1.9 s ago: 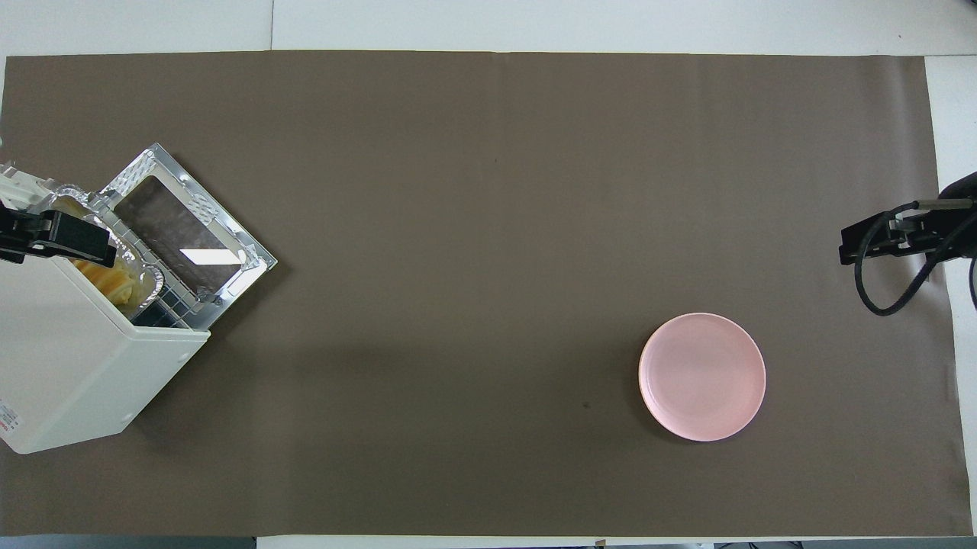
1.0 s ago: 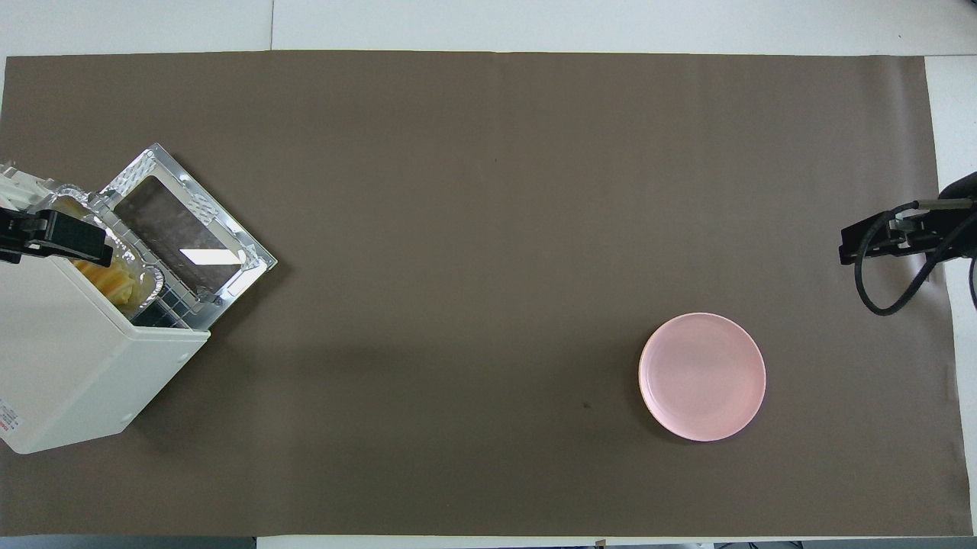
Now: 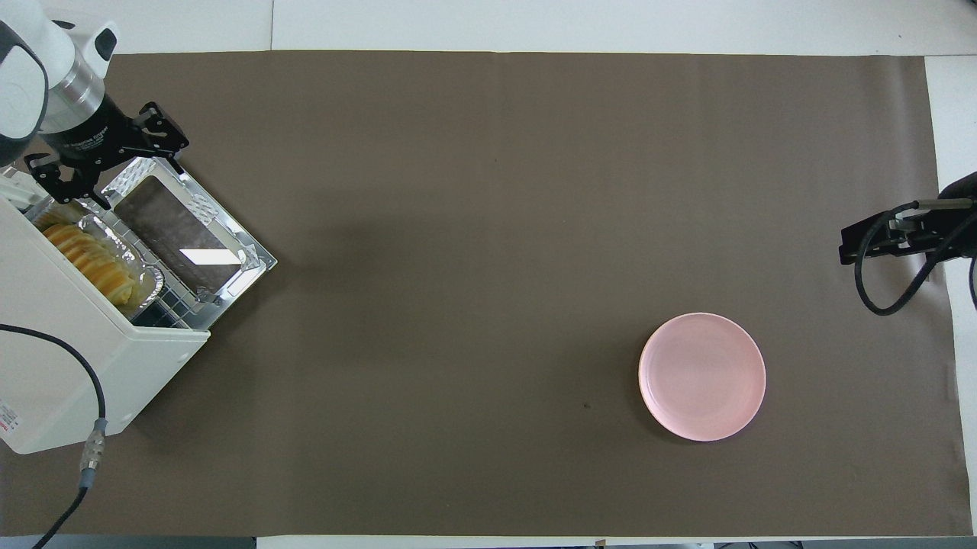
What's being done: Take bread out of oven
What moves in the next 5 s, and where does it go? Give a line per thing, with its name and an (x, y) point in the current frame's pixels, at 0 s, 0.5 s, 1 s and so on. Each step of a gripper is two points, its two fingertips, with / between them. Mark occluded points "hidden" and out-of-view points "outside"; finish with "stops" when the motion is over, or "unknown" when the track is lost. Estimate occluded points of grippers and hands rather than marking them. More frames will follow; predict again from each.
aluminium foil tray: (95, 256) (95, 256) (95, 256) (95, 256) (95, 256) (95, 256) (95, 256) (98, 255) (110, 251) (182, 232) (331, 245)
golden ridged bread roll: (89, 262) (89, 262) (89, 262) (89, 262) (89, 262) (89, 262) (89, 262) (91, 259) (101, 249) (185, 223) (334, 237)
robot's left gripper: (172, 167)/(104, 200) (155, 166)/(101, 207) (160, 185)/(111, 224) (173, 204)/(125, 241) (169, 207)/(122, 243) (165, 210)/(118, 247) (147, 223)/(104, 255) (136, 237)/(125, 246) (141, 222)/(140, 223) (218, 191)/(218, 192) (361, 205)/(360, 205)
robot's right gripper: (928, 255)/(847, 255) (928, 255)/(847, 255) (928, 255)/(847, 255) (928, 255)/(847, 255) (928, 255)/(847, 255) (928, 255)/(847, 255) (928, 255)/(847, 255) (928, 255)/(847, 255) (928, 255)/(847, 255) (928, 255)/(847, 255) (932, 232)/(850, 232)

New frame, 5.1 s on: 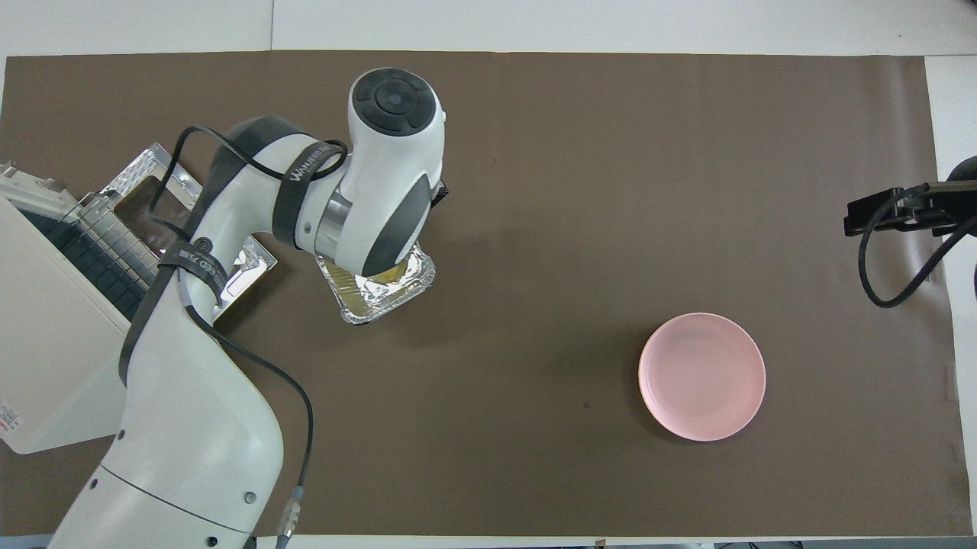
aluminium foil tray: (366, 249) (461, 250) (485, 273) (494, 285) (509, 284) stops
golden ridged bread roll: (369, 241) hidden (479, 270) (489, 279) (501, 278) hidden (507, 274) stops
robot's left gripper: (404, 220)/(403, 220) (502, 239)/(501, 239) (529, 264)/(528, 264) (535, 275)/(534, 276) (550, 268)/(544, 271) (553, 225)/(506, 248) (348, 171)/(276, 200) (184, 196)/(105, 217) (101, 222)/(21, 230) (63, 232)/outside (111, 236)/(33, 238)
robot's right gripper: (934, 226)/(851, 226) (933, 226)/(849, 228) (924, 237)/(842, 238) (926, 244)/(846, 245) (948, 247)/(869, 255) (919, 244)/(843, 257) (776, 226)/(710, 250) (650, 254)/(591, 275) (634, 262)/(579, 279) (630, 242)/(575, 258) (588, 259)/(536, 275)

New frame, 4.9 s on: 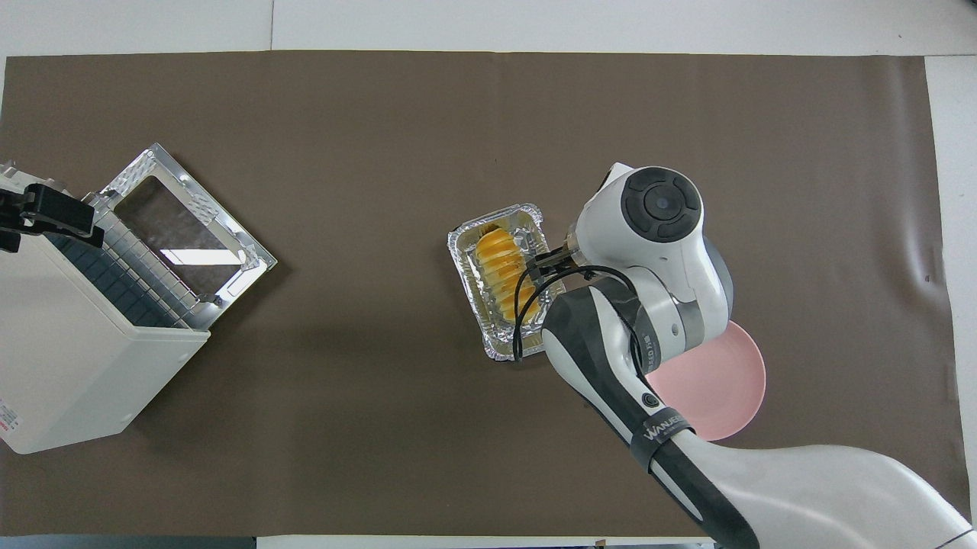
aluminium foil tray: (513, 282) (513, 282) (515, 282) (527, 276) (565, 249) (682, 202) (703, 205) (702, 219) stops
golden ridged bread roll: (507, 274) (507, 274) (509, 274) (521, 270) (560, 243) (671, 197) (689, 201) (688, 214) stops
robot's right gripper: (597, 252)/(545, 269) (589, 258)/(541, 273) (582, 266)/(545, 277) (564, 274)/(561, 275) (609, 245)/(608, 245) (728, 204)/(727, 204) (731, 210)/(730, 210) (731, 232)/(729, 232) (762, 219)/(721, 217) (740, 217)/(690, 217) (732, 226)/(682, 227)

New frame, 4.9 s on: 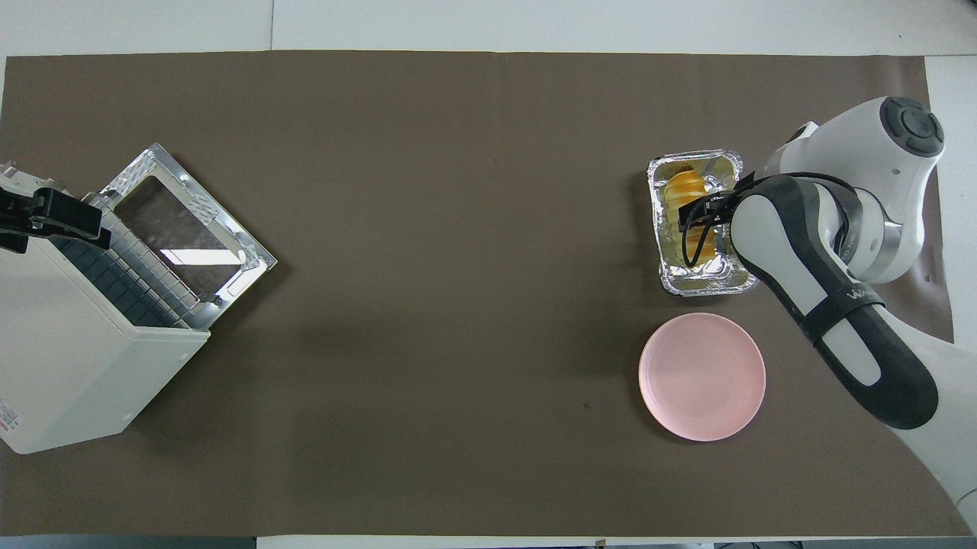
golden ridged bread roll: (688, 218) (688, 218) (701, 207) (717, 215) (725, 299) (724, 367) (714, 379) (700, 376) stops
robot's right gripper: (733, 223)/(683, 225) (718, 235)/(684, 236) (705, 232)/(698, 232) (731, 229)/(725, 229) (737, 313)/(732, 313) (736, 398)/(730, 398) (725, 396)/(720, 396) (710, 397)/(702, 397) (762, 362)/(709, 363) (905, 290)/(828, 294) (970, 252)/(886, 254)

